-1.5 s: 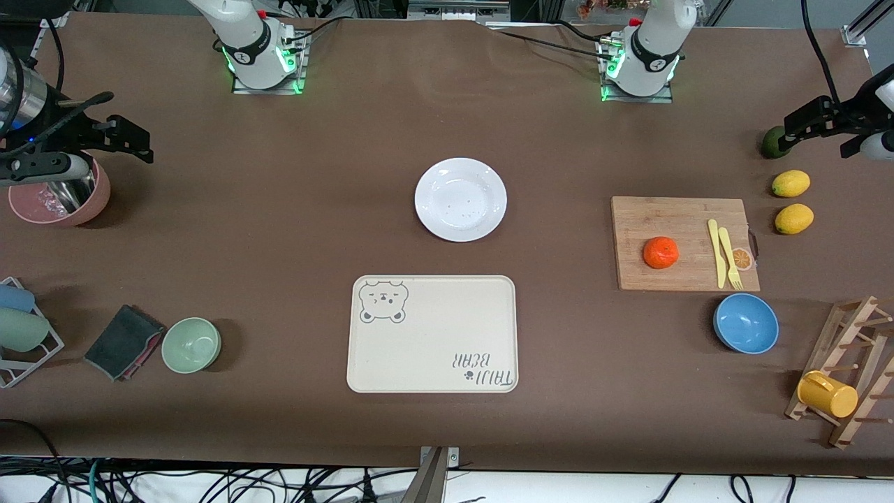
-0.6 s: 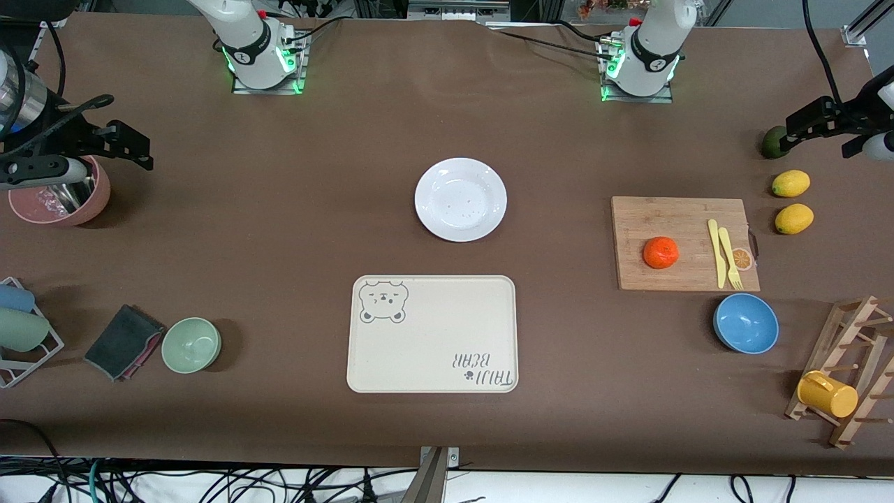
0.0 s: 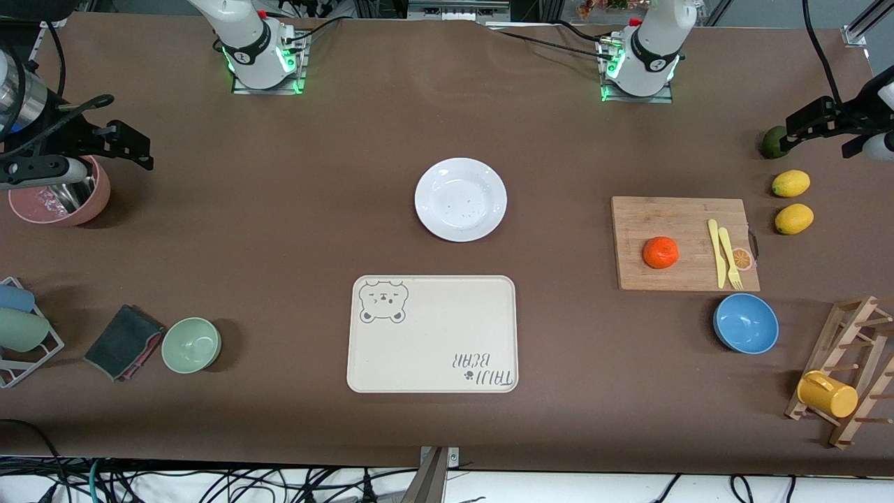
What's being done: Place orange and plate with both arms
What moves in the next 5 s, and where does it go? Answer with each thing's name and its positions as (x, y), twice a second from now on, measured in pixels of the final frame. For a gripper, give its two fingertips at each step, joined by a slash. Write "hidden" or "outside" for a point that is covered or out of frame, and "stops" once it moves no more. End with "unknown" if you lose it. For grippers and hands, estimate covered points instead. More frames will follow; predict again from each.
robot's left gripper: (784, 146)/(841, 152) (782, 146)/(840, 152) (782, 146)/(839, 152) (782, 146)/(840, 152) (782, 146)/(839, 152) (782, 146)/(839, 153) (781, 149)/(838, 152) (779, 147)/(835, 149) (767, 163)/(821, 164) (736, 220)/(785, 222) (714, 228)/(758, 230)

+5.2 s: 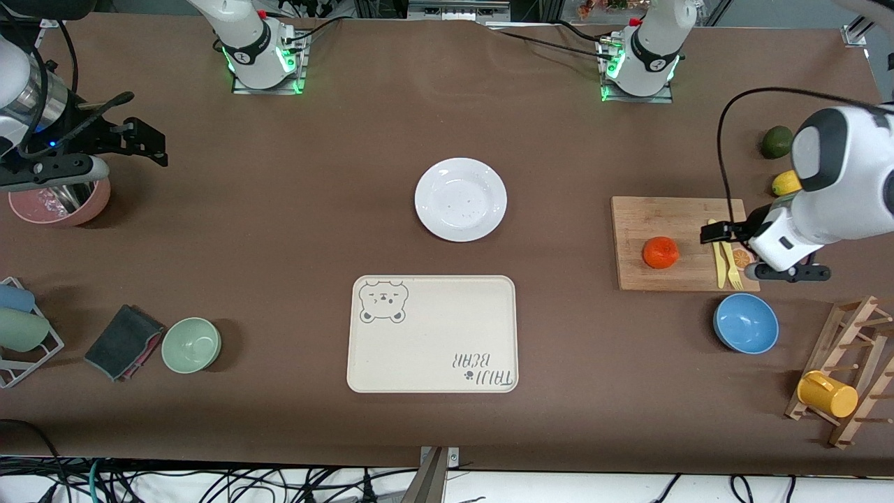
orange: (661, 253) (661, 253) (661, 253) (661, 254) (661, 256) (596, 243) (513, 202) (471, 188) (462, 189) stops
robot's left gripper: (704, 238)/(746, 239) (661, 249)/(699, 249) (648, 254)/(684, 253) (649, 258)/(675, 257) (650, 260)/(676, 259) (588, 248)/(615, 247) (498, 205)/(524, 200) (459, 188)/(483, 183) (451, 198)/(474, 192) (452, 208)/(485, 198) (534, 222)/(573, 210)
robot's right gripper: (108, 169)/(163, 162) (108, 169)/(162, 162) (100, 171)/(154, 165) (106, 176)/(159, 169) (105, 176)/(159, 169) (112, 174)/(165, 167) (112, 174)/(165, 167) (112, 174)/(165, 167) (112, 174)/(165, 167) (114, 174)/(167, 167) (143, 178)/(194, 166)

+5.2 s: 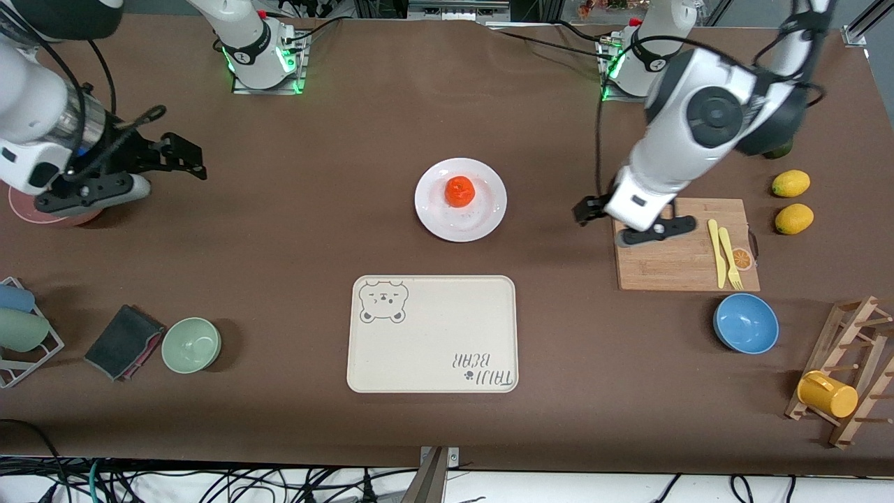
orange: (460, 191) (460, 191) (460, 191) (460, 191) (460, 191) (460, 191) (460, 191) (461, 192) (464, 196) (469, 235) (454, 301)
white plate: (461, 200) (461, 200) (461, 200) (461, 200) (461, 200) (461, 200) (461, 200) (462, 200) (464, 203) (466, 242) (451, 309)
robot's left gripper: (583, 220)/(626, 211) (696, 205)/(745, 203) (731, 204)/(782, 204) (737, 205)/(788, 204) (754, 213)/(807, 211) (764, 215)/(817, 213) stops
robot's right gripper: (152, 188)/(202, 175) (179, 193)/(228, 178) (223, 208)/(266, 193) (322, 236)/(353, 226) (398, 224)/(422, 211) (405, 218)/(421, 204) (416, 212)/(431, 200) (431, 207)/(437, 203) (433, 207)/(434, 207) (432, 242)/(433, 241) (416, 304)/(417, 304)

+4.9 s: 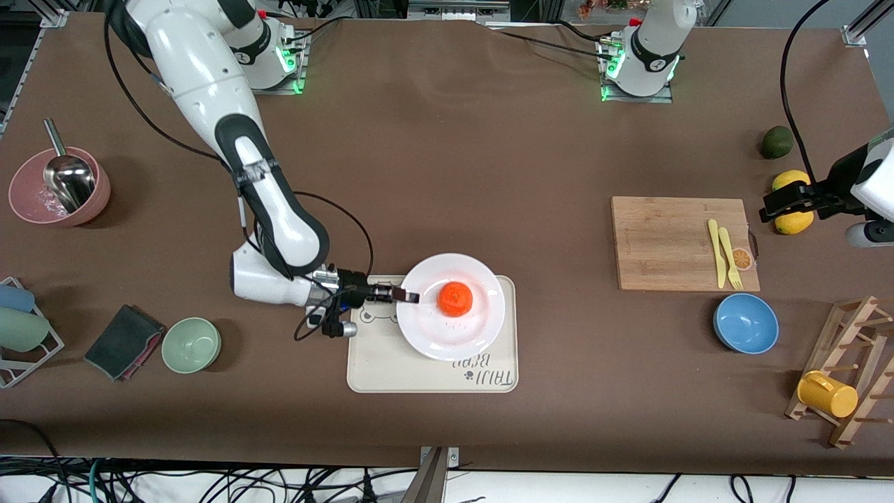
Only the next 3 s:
orange: (454, 299) (455, 315) stops
white plate: (451, 307) (451, 322) stops
robot's right gripper: (416, 299)/(417, 299) (419, 313)/(420, 313) (401, 314)/(416, 312) (336, 305)/(370, 291) (201, 288)/(247, 276) (100, 243)/(156, 231) (74, 193)/(129, 182)

